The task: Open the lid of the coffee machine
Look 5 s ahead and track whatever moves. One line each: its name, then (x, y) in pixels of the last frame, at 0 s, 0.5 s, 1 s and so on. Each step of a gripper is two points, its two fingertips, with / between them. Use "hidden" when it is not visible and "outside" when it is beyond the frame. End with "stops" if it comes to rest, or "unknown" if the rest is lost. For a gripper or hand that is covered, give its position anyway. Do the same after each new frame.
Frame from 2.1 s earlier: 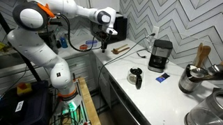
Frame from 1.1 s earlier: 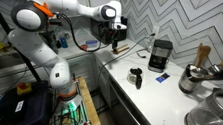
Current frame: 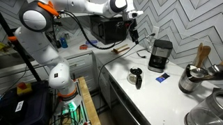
gripper: (138, 44)/(135, 42) (145, 46)/(142, 41) (151, 47)/(149, 38) (152, 47)/(150, 38) (155, 48)/(153, 38) (157, 51)/(158, 40) (158, 51)/(159, 41) (160, 50)/(161, 40) (161, 51)/(162, 40) (161, 49)/(161, 39) (162, 48)/(162, 38)

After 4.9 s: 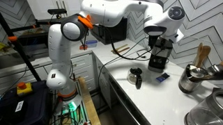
black coffee machine lid: (163, 44) (164, 43) (165, 38) (166, 35) (166, 33) (167, 31) stops
gripper: (161, 49)/(161, 38) (163, 44)/(162, 34) (162, 39)/(159, 29) (161, 36)/(157, 27) (160, 32)/(155, 24) (162, 30)/(155, 23) (162, 29)/(155, 22) (161, 26)/(154, 19) (162, 23)/(155, 16) (163, 20)/(156, 13) (164, 24)/(157, 18)

